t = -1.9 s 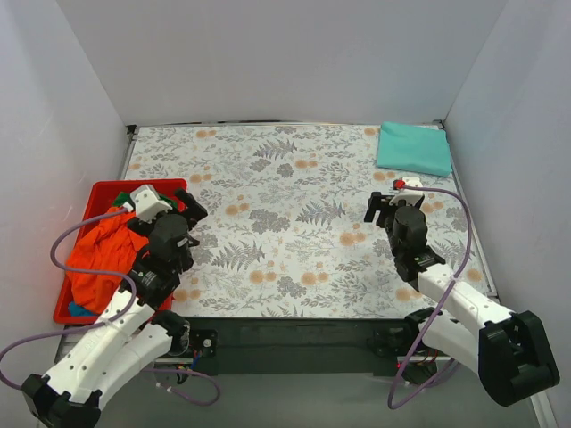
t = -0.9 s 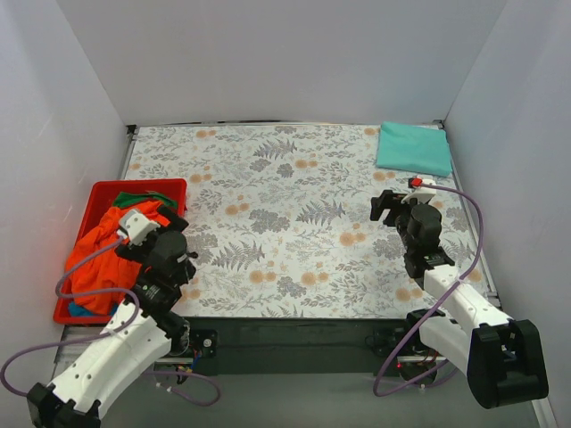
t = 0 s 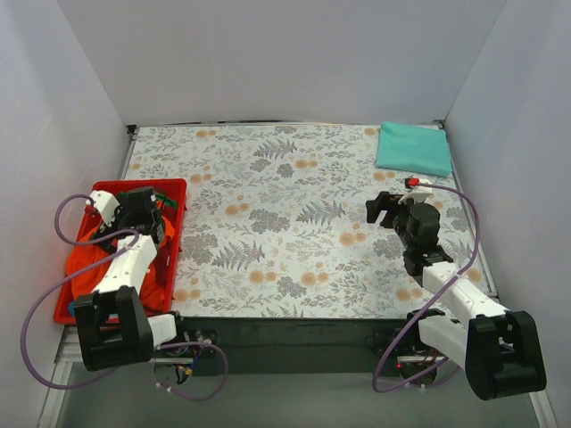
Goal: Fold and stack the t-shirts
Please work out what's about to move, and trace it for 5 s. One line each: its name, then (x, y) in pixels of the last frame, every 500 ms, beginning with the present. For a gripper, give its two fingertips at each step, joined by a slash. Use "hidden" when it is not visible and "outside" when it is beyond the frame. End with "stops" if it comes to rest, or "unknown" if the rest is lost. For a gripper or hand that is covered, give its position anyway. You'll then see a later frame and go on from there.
orange t-shirt: (118, 259) (134, 226) (150, 192) (208, 139) (195, 114) (187, 116) (194, 184) (197, 234) stops
dark red t-shirt: (129, 259) (134, 246) (138, 234) (183, 200) (192, 177) (188, 175) (152, 224) (125, 260) stops
robot's left gripper: (101, 249)/(118, 221) (110, 236)/(112, 233) (135, 155)/(138, 153) (247, 81)/(248, 81) (257, 81)/(258, 81) (100, 18)/(105, 17) (129, 146)/(136, 141) (164, 196)/(180, 187) (166, 232)/(179, 222) (141, 255)/(152, 238) (149, 249)/(156, 240)
robot's right gripper: (368, 201)/(392, 202) (363, 203)/(387, 203) (360, 201)/(383, 201) (358, 201)/(380, 199) (358, 207)/(380, 205) (355, 207)/(377, 205) (353, 206)/(375, 203) (353, 212)/(375, 210) (351, 216)/(371, 214) (346, 218)/(366, 215) (347, 217)/(366, 214)

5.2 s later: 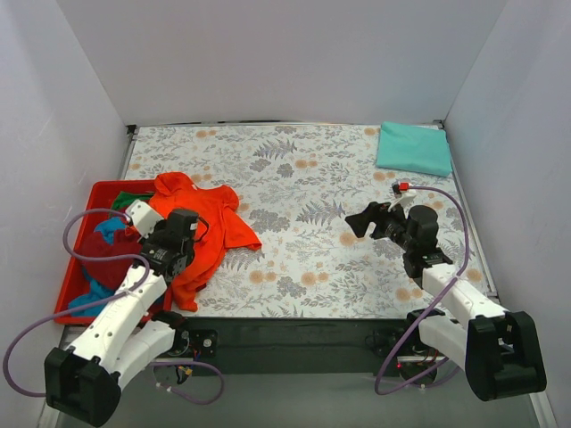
orange t-shirt: (196, 234) (231, 159) (313, 204) (332, 218) (333, 219) (333, 219) (333, 219) (333, 219) (334, 219) (339, 219) (336, 203)
dark red t-shirt: (125, 260) (155, 247) (159, 247) (157, 248) (153, 249) (147, 248) (127, 242) (116, 245) stops
robot's left gripper: (161, 236)/(163, 234) (229, 104)/(231, 103) (277, 136)/(287, 137) (224, 221)/(244, 216) (206, 241)/(219, 237) (172, 212)/(174, 210) (74, 220)/(84, 197) (156, 172)/(183, 152) (257, 212)/(283, 212) (268, 226)/(290, 227) (277, 220)/(280, 221)
robot's right gripper: (347, 216)/(366, 213) (349, 213)/(369, 210) (354, 212)/(375, 209) (354, 214)/(376, 213) (354, 214)/(375, 211) (353, 214)/(374, 211) (352, 216)/(372, 214) (356, 220)/(378, 220) (390, 219)/(414, 228) (402, 223)/(423, 233) (405, 222)/(405, 222)

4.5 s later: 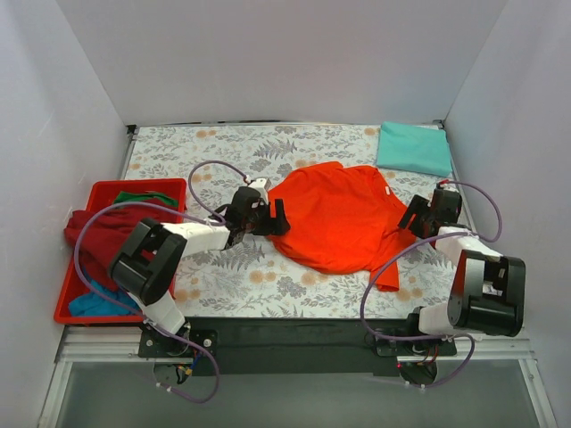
orange t-shirt: (339, 219) (336, 203) (333, 186) (336, 206) (340, 226) (338, 225) (327, 219) (317, 216) stops
robot's left gripper: (268, 226)/(290, 227) (277, 220)/(280, 221) (249, 158)/(252, 158) (219, 148)/(238, 145) (234, 201)/(256, 198) (260, 221)/(275, 221) (264, 201)/(267, 201) (234, 173)/(248, 172) (215, 197)/(240, 192) (216, 212)/(240, 204) (215, 206)/(239, 198)
robot's right gripper: (402, 223)/(423, 233) (405, 222)/(405, 222) (424, 177)/(424, 177) (414, 182)/(415, 182) (399, 199)/(410, 203) (400, 228)/(412, 233) (392, 235)/(402, 239) (382, 211)/(391, 215) (384, 219)/(394, 222) (385, 236)/(394, 238) (389, 240)/(391, 240)

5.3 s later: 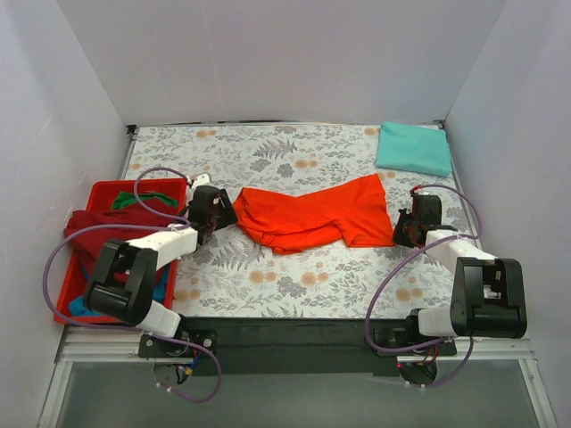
orange t-shirt: (319, 216) (319, 216) (319, 216) (319, 216) (310, 214) (301, 187) (302, 177) (311, 180) (328, 196) (324, 125) (338, 165)
robot's left gripper: (216, 219)/(233, 213) (216, 218)/(229, 214) (221, 212)/(231, 208) (231, 211)/(233, 211) (214, 187)/(216, 186) (204, 126)/(206, 125) (152, 91)/(156, 90) (137, 77)/(141, 77) (210, 113)/(213, 112) (197, 102)/(200, 102) (128, 103)/(132, 105)
robot's right gripper: (395, 238)/(395, 238) (395, 238)/(395, 238) (395, 237)/(395, 237) (395, 237)/(395, 237) (394, 207)/(394, 207) (399, 131)/(399, 131) (444, 90)/(444, 90) (481, 55)/(481, 55) (398, 78)/(398, 78) (428, 51)/(428, 51) (517, 44)/(517, 44)

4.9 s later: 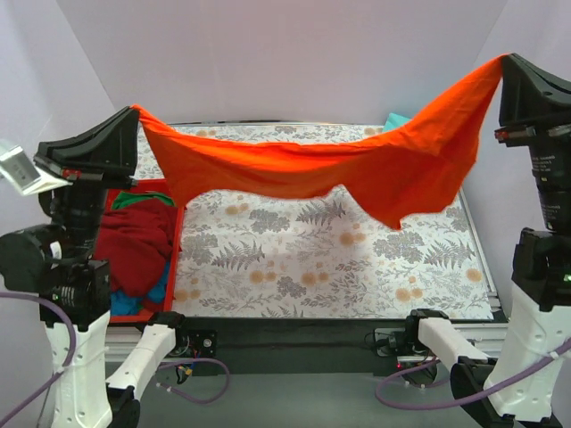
orange t-shirt: (339, 162) (326, 187) (303, 192) (295, 188) (294, 187) (296, 187) (307, 187) (316, 187) stops
robot's left gripper: (132, 102)/(135, 104) (184, 83)/(187, 83) (217, 173)/(233, 165) (218, 168)/(235, 161) (221, 182)/(238, 174) (222, 190)/(238, 183) (235, 192)/(251, 186) (246, 191)/(262, 186) (216, 189)/(231, 182) (207, 218)/(219, 213) (209, 223)/(218, 220)
robot's right gripper: (508, 48)/(508, 48) (449, 13)/(449, 13) (361, 131)/(381, 137) (341, 136)/(362, 136) (338, 182)/(357, 185) (340, 194)/(359, 197) (358, 189)/(378, 195) (369, 187)/(388, 194) (366, 190)/(384, 197) (366, 188)/(386, 192) (366, 189)/(386, 193)

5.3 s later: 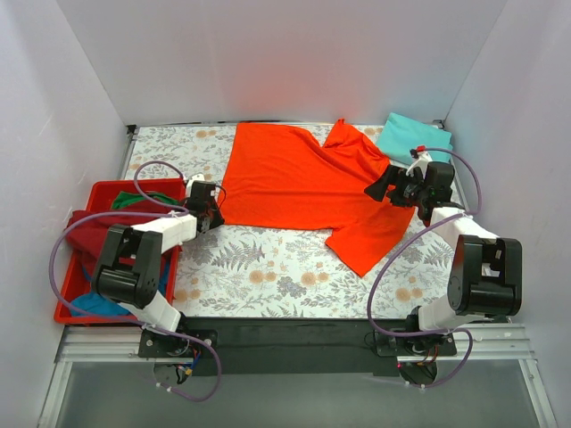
orange t-shirt: (317, 187) (317, 187) (317, 187) (317, 187) (317, 187) (317, 187) (317, 188) (316, 189) (312, 196) (308, 200) (307, 199)
robot's left gripper: (211, 222)/(217, 220) (213, 220)/(215, 219) (218, 215)/(220, 214) (220, 210)/(222, 209) (220, 210)/(222, 209) (222, 211)/(224, 210) (222, 211)/(224, 210) (219, 212)/(222, 211) (210, 208)/(212, 207) (209, 218)/(211, 217) (206, 217)/(208, 216)
robot's right gripper: (366, 189)/(386, 193) (345, 199)/(367, 198) (335, 245)/(362, 241) (344, 268)/(371, 268) (350, 271)/(370, 271) (354, 271)/(367, 272) (356, 274)/(364, 274) (359, 279)/(359, 279) (356, 293)/(356, 293) (356, 297)/(356, 297) (356, 252)/(356, 252)

